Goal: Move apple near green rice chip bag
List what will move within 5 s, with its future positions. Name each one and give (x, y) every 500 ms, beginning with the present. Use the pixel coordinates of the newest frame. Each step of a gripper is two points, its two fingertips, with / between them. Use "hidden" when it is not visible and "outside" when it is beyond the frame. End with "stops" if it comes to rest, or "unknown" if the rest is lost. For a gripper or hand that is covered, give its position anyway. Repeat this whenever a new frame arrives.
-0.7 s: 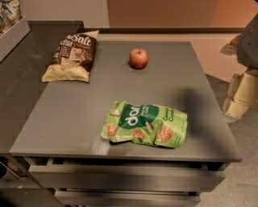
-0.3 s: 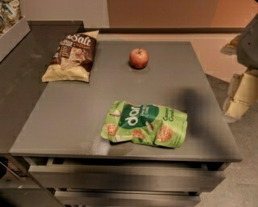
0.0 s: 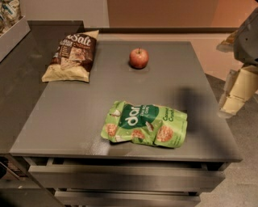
red apple: (139, 59) (139, 59) (139, 59) (139, 59) (139, 59) (139, 59) (139, 59) (139, 59) (139, 58) (145, 57) (154, 57)
robot gripper: (223, 115)/(219, 48) (202, 96)/(206, 40) (181, 79)/(191, 39) (163, 67)/(176, 42) (148, 64)/(159, 44) (137, 66)/(148, 46) (127, 68)/(137, 49) (126, 69)/(135, 52) (131, 65)/(135, 55) (137, 64)/(141, 54) (146, 65)/(149, 53)

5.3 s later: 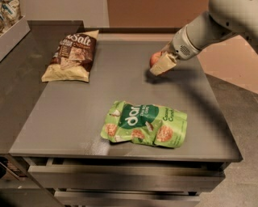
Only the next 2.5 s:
red apple: (161, 63) (163, 75) (162, 84) (161, 89) (160, 91) (159, 92)
robot gripper: (153, 72)/(156, 59) (156, 86)/(158, 70) (156, 96)/(158, 76) (155, 100)/(157, 79) (157, 106)/(160, 75) (159, 110)/(163, 70)

